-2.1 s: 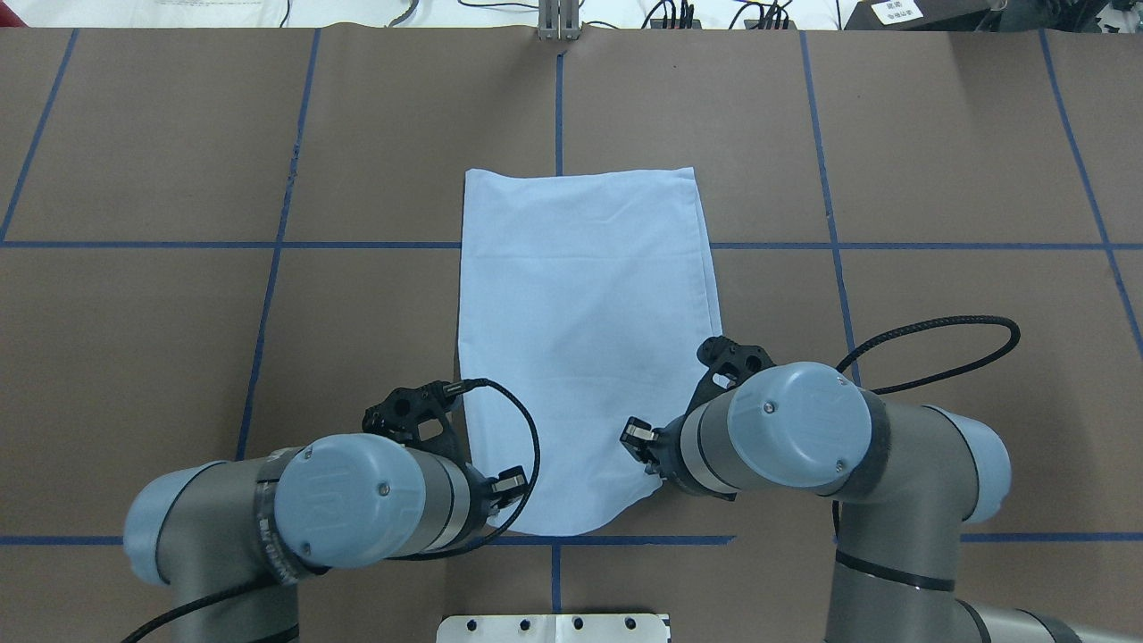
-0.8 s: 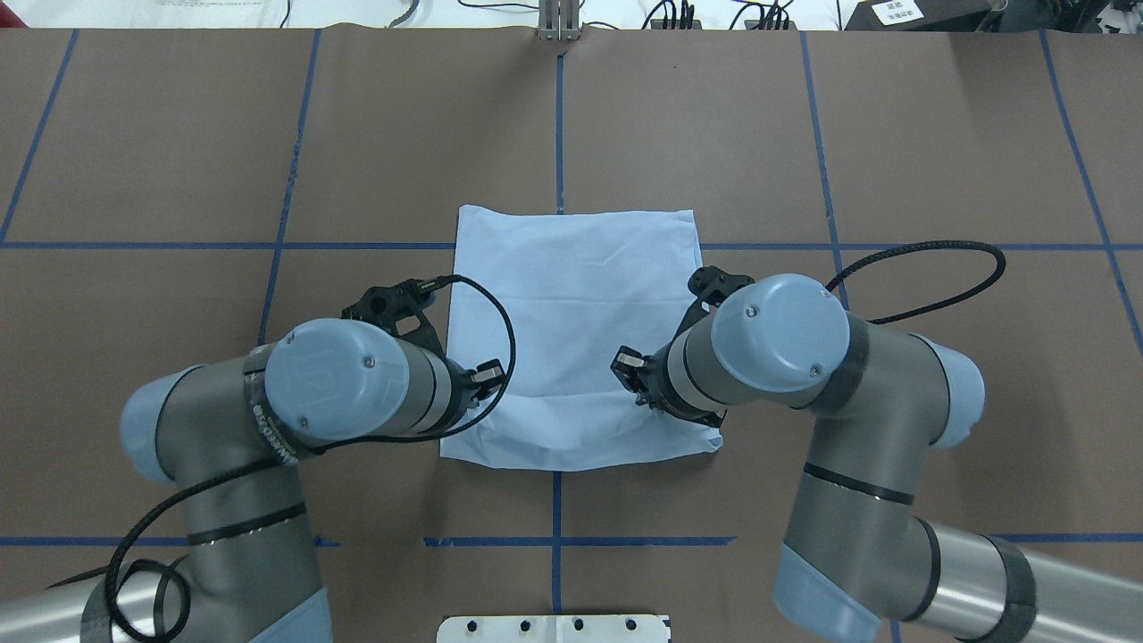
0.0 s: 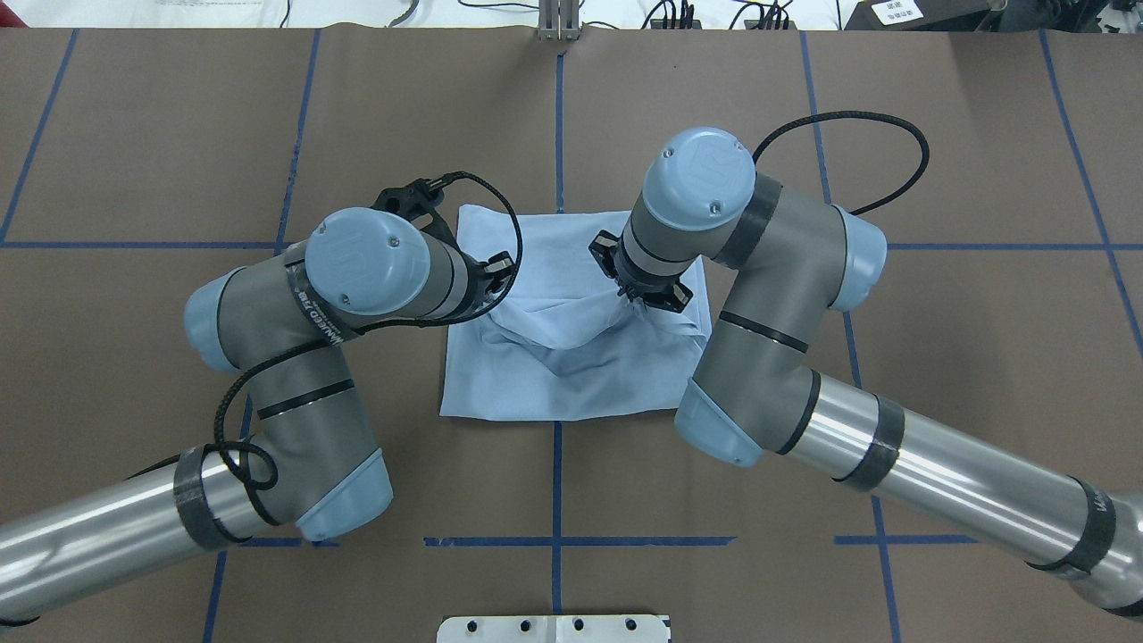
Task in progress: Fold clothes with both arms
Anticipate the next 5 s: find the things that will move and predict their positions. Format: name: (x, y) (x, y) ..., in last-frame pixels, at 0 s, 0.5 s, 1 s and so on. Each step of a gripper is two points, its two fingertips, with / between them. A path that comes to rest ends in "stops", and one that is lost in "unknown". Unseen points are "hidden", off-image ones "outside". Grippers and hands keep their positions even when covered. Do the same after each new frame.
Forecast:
light blue shirt: (575, 318) (554, 273) stops
robot's left gripper: (484, 292)/(486, 291) (444, 182)/(447, 179) (401, 159)/(451, 130) (391, 184)/(446, 153) (379, 197)/(435, 167) (382, 199)/(438, 169) (389, 198)/(445, 168) (394, 201)/(450, 170) (394, 202)/(450, 172) (388, 207)/(444, 177) (350, 220)/(412, 197)
robot's right gripper: (625, 293)/(628, 295) (637, 199)/(658, 213) (650, 150)/(702, 180) (625, 173)/(683, 198) (592, 228)/(653, 239) (616, 235)/(678, 235) (646, 223)/(707, 221) (689, 192)/(751, 185) (622, 203)/(685, 197) (593, 230)/(655, 221) (599, 230)/(660, 220)

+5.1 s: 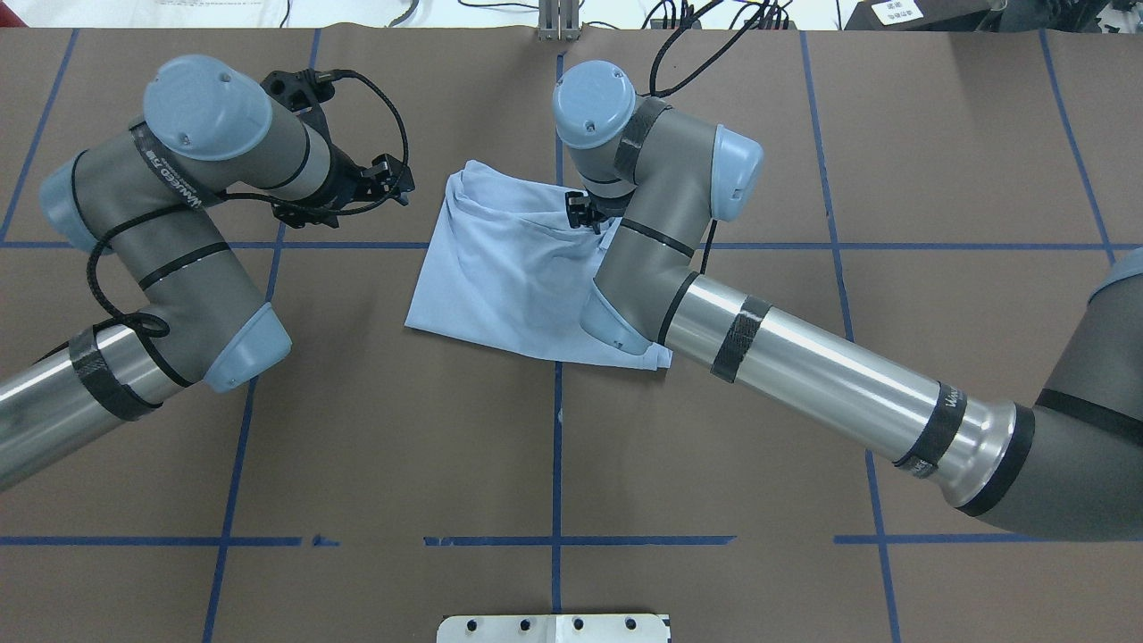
robot's left gripper: (337, 219)/(400, 199) (293, 220)/(361, 205) (291, 220)/(359, 206) (291, 217)/(360, 203) (257, 189)/(330, 179) (222, 165)/(299, 158) stops
robot's right gripper: (601, 229)/(661, 219) (608, 226)/(668, 215) (627, 216)/(686, 203) (668, 200)/(727, 182) (707, 172)/(767, 153) (664, 184)/(724, 170) (626, 192)/(683, 184) (601, 201)/(648, 197) (615, 212)/(641, 209) (617, 216)/(640, 214) (625, 220)/(628, 220)

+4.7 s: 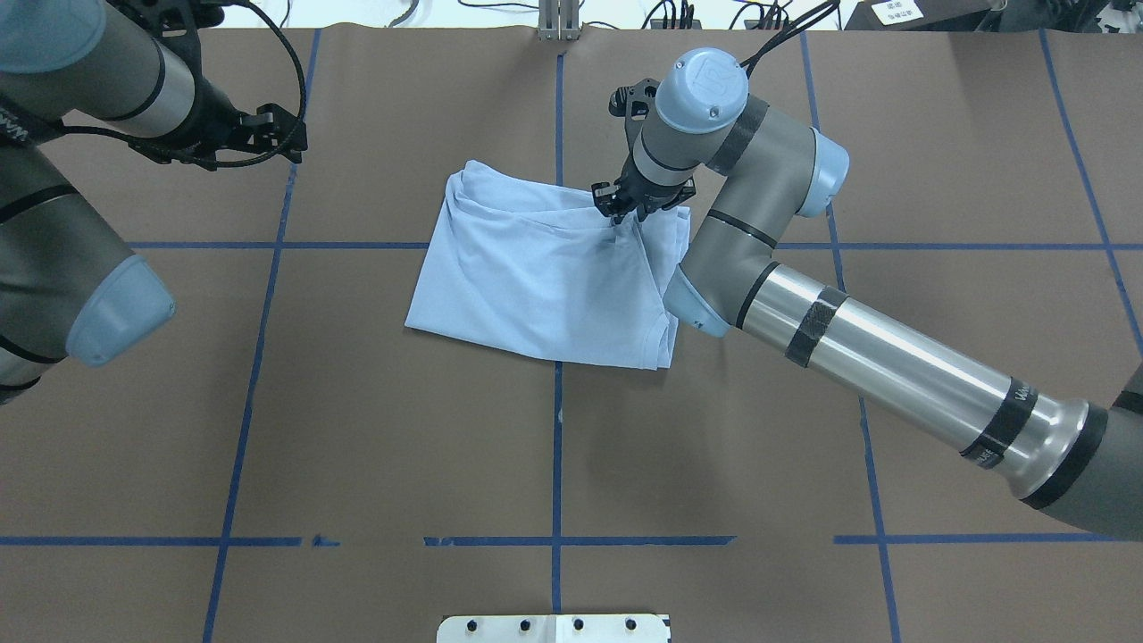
robot's left gripper: (217, 162)/(295, 156) (218, 162)/(296, 156) (221, 166)/(299, 159) (222, 167)/(300, 159) (191, 174)/(270, 169) outside/(70, 193) outside outside outside outside outside
robot's right gripper: (617, 219)/(638, 216) (627, 221)/(627, 221) (644, 203)/(644, 203) (651, 196)/(667, 193) (713, 162)/(769, 155) (924, 161)/(991, 148) outside outside outside outside outside

